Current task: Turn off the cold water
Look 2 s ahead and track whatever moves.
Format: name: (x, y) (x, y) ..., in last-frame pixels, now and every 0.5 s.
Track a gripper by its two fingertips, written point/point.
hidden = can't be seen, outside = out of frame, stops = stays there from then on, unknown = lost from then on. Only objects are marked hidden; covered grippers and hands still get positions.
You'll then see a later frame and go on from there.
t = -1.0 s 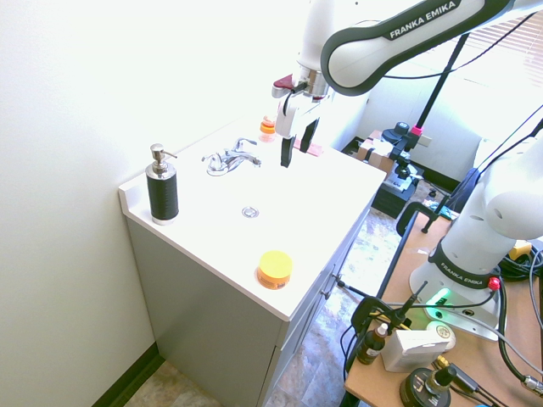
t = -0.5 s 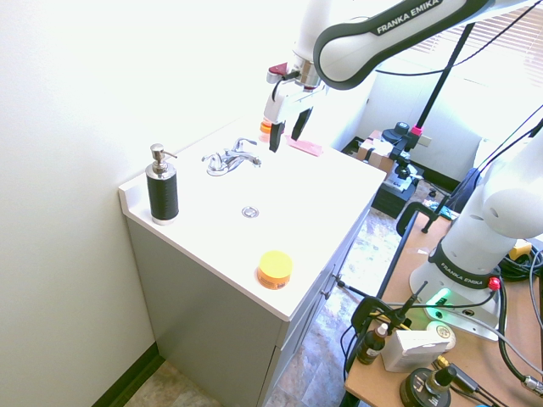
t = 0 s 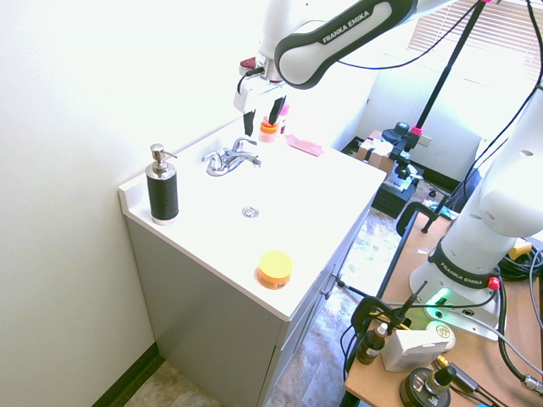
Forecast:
robot gripper: (249, 135)/(271, 124) (246, 146)/(268, 134) (246, 143)/(268, 132) (246, 140)/(268, 129) (246, 137)/(268, 125)

